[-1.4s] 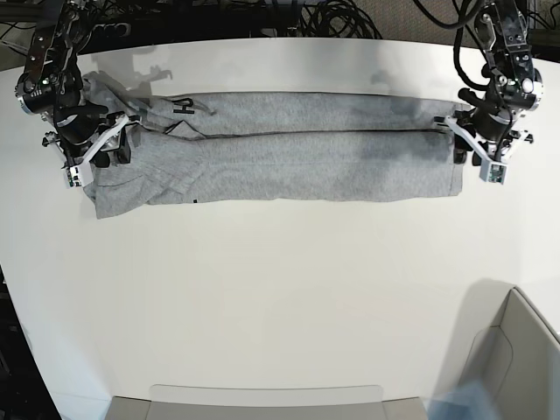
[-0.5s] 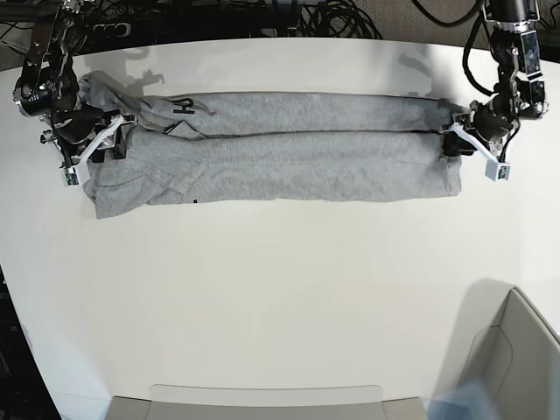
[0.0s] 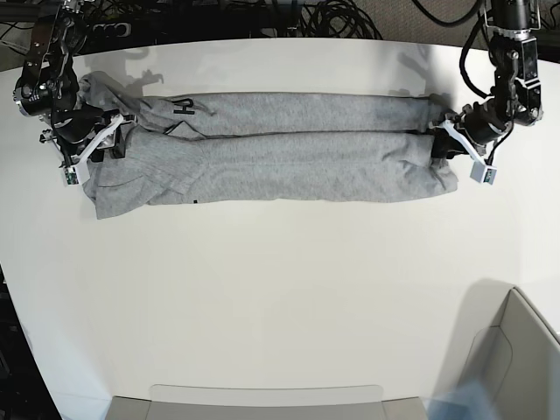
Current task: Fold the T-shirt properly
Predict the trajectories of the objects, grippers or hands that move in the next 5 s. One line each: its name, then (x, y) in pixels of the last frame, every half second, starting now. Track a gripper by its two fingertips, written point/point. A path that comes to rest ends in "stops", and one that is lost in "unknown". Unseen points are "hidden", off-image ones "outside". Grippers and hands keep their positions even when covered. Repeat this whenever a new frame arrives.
grey T-shirt with black lettering: (264, 146) (269, 148) (274, 149) (269, 150) (252, 150) (247, 150) (242, 151) (238, 151) stops
robot's left gripper: (432, 133)/(426, 131) (475, 145)/(472, 146) (479, 166)/(475, 165) (403, 156)/(398, 155) (336, 151)/(331, 149) (306, 151)/(301, 149) (291, 155)/(286, 152) (276, 143)/(268, 139) (288, 145)/(276, 139) (265, 144)/(264, 144) (270, 121)/(270, 121)
robot's right gripper: (119, 155)/(102, 157) (119, 156)/(102, 157) (119, 156)/(102, 157) (120, 156)/(103, 157) (121, 155)/(103, 157) (121, 155)/(103, 156) (121, 155)/(103, 156) (121, 155)/(103, 157) (137, 152)/(120, 155) (134, 153)/(117, 156) (132, 153)/(115, 156)

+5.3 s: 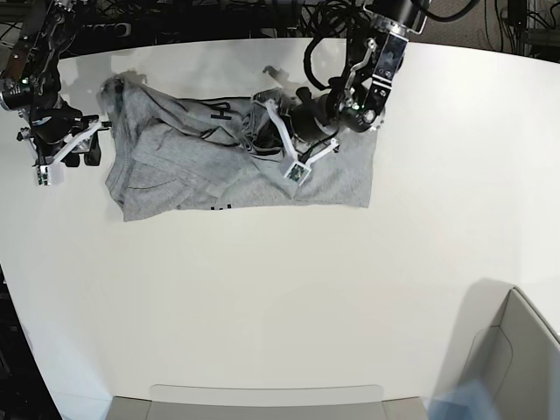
grey T-shirt with black lettering: (236, 150) (236, 150) (236, 150) (236, 150) (237, 151) (240, 152) (239, 153) (211, 160) (211, 169) (235, 170) (245, 166)
robot's left gripper: (261, 132)/(261, 132) (248, 158)/(248, 157) (214, 144)/(214, 143) (211, 142)/(210, 142) (213, 139)/(212, 138) (222, 132)/(221, 132) (222, 135)/(222, 135) (278, 149)/(278, 149) (346, 132)/(345, 132) (364, 136)/(363, 136) (372, 137)/(371, 137)
robot's right gripper: (96, 163)/(79, 163) (94, 155)/(76, 154) (96, 158)/(79, 158) (104, 158)/(90, 154) (124, 152)/(112, 148) (151, 163)/(140, 158) (163, 170)/(157, 169) (102, 178)/(98, 178) (159, 207)/(154, 208) (236, 194)/(232, 197) (272, 177)/(254, 192)

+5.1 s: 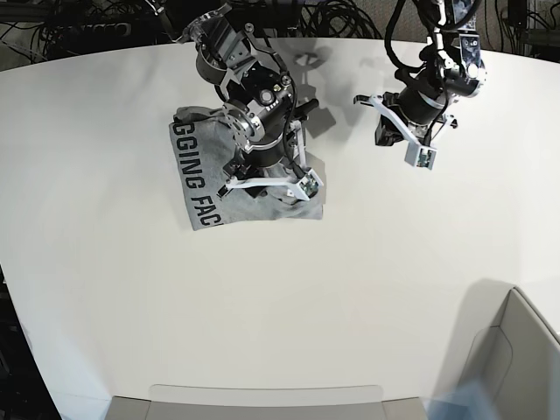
grey T-shirt with black lettering: (246, 165) (250, 164) (250, 164) (250, 163) (258, 163) (274, 167) (287, 177) (298, 182) (316, 186) (324, 188) (332, 197)
robot's left gripper: (372, 137)/(371, 137) (372, 136)/(371, 135) (313, 145)/(313, 145) (242, 132)/(242, 131) (324, 141)/(324, 140) (293, 176)/(292, 176) (309, 181)/(308, 181) (261, 124)/(261, 124) (367, 164)/(366, 164) (350, 209)/(350, 209) (322, 185)/(322, 185)
robot's right gripper: (272, 177)/(254, 192) (302, 184)/(284, 200) (170, 231)/(169, 231) (167, 195)/(167, 196) (174, 164)/(173, 164) (162, 184)/(162, 185) (161, 196)/(160, 196) (205, 225)/(205, 225) (268, 160)/(268, 160) (204, 186)/(204, 187) (184, 166)/(184, 166)

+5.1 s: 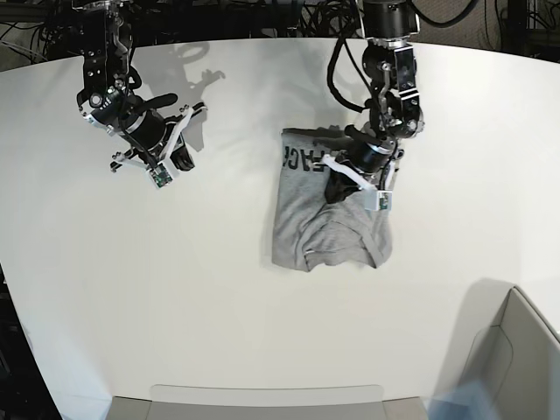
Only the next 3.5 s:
grey T-shirt with black lettering: (334, 199) (435, 216) (440, 211) stops
robot's left gripper: (338, 185)/(337, 185) (434, 187)/(433, 187) (448, 225)/(447, 225) (446, 97)/(446, 97) outside outside outside outside
robot's right gripper: (185, 168)/(184, 168) (186, 167)/(186, 167) (189, 187)/(189, 188) (174, 66)/(174, 66) outside outside outside (168, 0)/(168, 0)

